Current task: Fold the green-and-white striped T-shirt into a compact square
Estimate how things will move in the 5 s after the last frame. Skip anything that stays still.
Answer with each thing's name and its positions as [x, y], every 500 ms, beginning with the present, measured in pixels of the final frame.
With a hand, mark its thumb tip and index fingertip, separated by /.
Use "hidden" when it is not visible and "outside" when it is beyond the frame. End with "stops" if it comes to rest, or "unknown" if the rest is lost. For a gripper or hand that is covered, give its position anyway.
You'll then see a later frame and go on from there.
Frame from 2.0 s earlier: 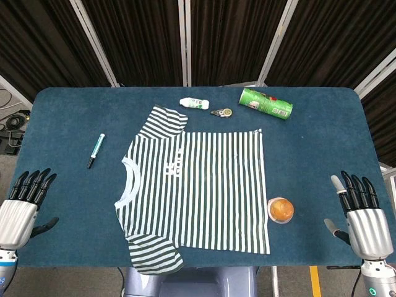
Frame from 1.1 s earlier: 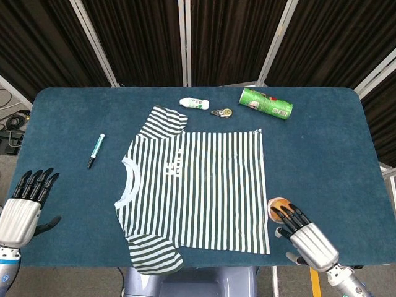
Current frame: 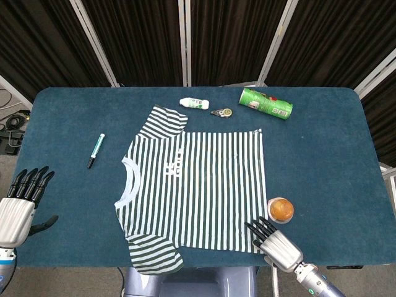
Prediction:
left robot hand: [57, 216]/[54, 172] [58, 217]/[54, 173] [58, 217]/[56, 173] [59, 218]/[56, 174] [82, 233]/[90, 202] [104, 247]/[114, 231] [117, 250]/[127, 239] [124, 249]/[135, 241] [130, 248]/[140, 241] [134, 248]/[142, 241] [134, 247]/[140, 242]
right robot hand: [266, 258]/[256, 247] [264, 256]/[254, 246] [261, 252]/[253, 244] [259, 249]/[254, 244] [256, 246]/[252, 242] [257, 246]/[252, 241] [257, 246]/[252, 241] [257, 245]/[253, 240] [257, 244]/[253, 240] [256, 243]/[253, 240] [255, 242]/[252, 240]

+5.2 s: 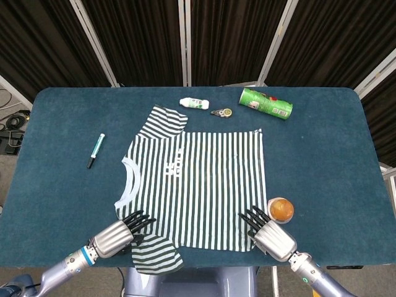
green-and-white striped T-shirt: [191, 191] [191, 191] [187, 199] [185, 208] [183, 215] [183, 218] [183, 214] [182, 199] [183, 191] [183, 187] [183, 183]
left robot hand: [134, 246]/[139, 243] [129, 252]/[133, 251] [124, 271]/[128, 270] [120, 284]/[124, 283] [115, 293]/[119, 291] [113, 294]/[118, 292] [112, 272]/[120, 267] [113, 226]/[121, 219] [119, 195]/[127, 185] [122, 180]/[130, 170] [124, 166]/[131, 158]
right robot hand: [254, 242]/[251, 239] [251, 251]/[246, 247] [248, 265]/[243, 261] [247, 279]/[242, 275] [246, 289]/[241, 285] [245, 291]/[240, 286] [249, 274]/[243, 269] [252, 230]/[248, 224] [250, 195]/[247, 189] [248, 179]/[245, 172] [247, 166]/[244, 160]

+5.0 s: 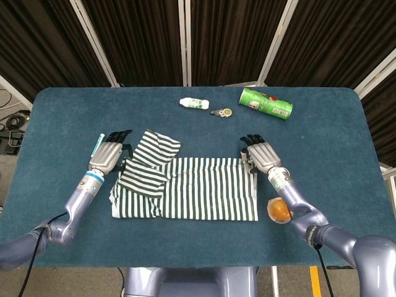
left robot hand: [124, 166]/[131, 158] [127, 165]/[133, 156] [129, 163]/[136, 155] [128, 161]/[135, 153] [128, 160]/[134, 138] [129, 159]/[133, 123] [129, 161]/[134, 119] [127, 181]/[134, 165] [132, 186]/[136, 176] [135, 186]/[139, 176] [137, 183]/[140, 174]
right robot hand: [247, 166]/[244, 160] [246, 165]/[240, 152] [246, 166]/[234, 134] [262, 182]/[254, 142] [279, 195]/[275, 152] [292, 204]/[292, 160] [293, 207]/[293, 163] [294, 206]/[295, 162] stops

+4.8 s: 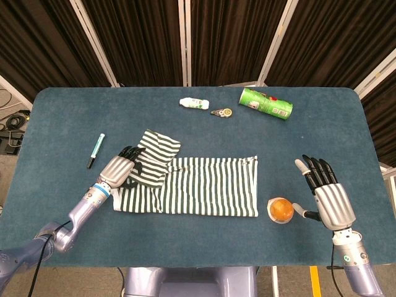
left robot hand: [136, 184]/[139, 174] [139, 181]/[141, 174] [140, 179]/[143, 174] [141, 178]/[144, 173] [142, 169]/[145, 164] [147, 153]/[149, 148] [148, 144]/[150, 138] [147, 137]/[149, 132] [149, 138]/[152, 122] [152, 140]/[156, 113] [151, 140]/[155, 121]
right robot hand: [294, 205]/[296, 161] [294, 204]/[297, 161] [295, 204]/[298, 161] [295, 204]/[298, 161] [295, 204]/[298, 161] [294, 204]/[296, 161] [296, 201]/[300, 159] [300, 199]/[304, 156] [301, 198]/[305, 156] [302, 197]/[306, 155] [303, 197]/[308, 154]

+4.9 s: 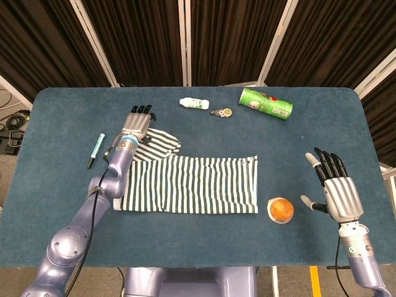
left robot hand: [150, 139]/[155, 119] [153, 144]/[157, 129] [157, 148]/[161, 131] [157, 148]/[161, 133] [158, 148]/[161, 135] [158, 147]/[160, 137] [159, 146]/[161, 138] [159, 150]/[161, 142] [154, 161]/[157, 154] [146, 173]/[154, 155] [138, 180]/[151, 146]

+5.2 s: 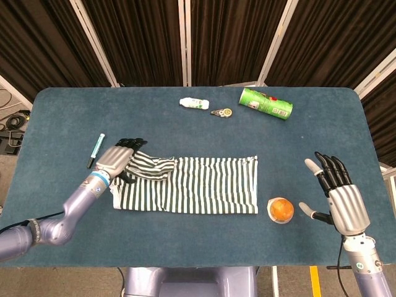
left robot hand: [133, 181]/[147, 142] [117, 176]/[133, 137] [111, 171]/[136, 143] [120, 177]/[143, 156] [119, 179]/[139, 161] [118, 179]/[138, 162] [118, 180]/[138, 163] [123, 179]/[140, 164] [126, 179]/[140, 165] [129, 179]/[141, 167] [126, 177]/[139, 165]

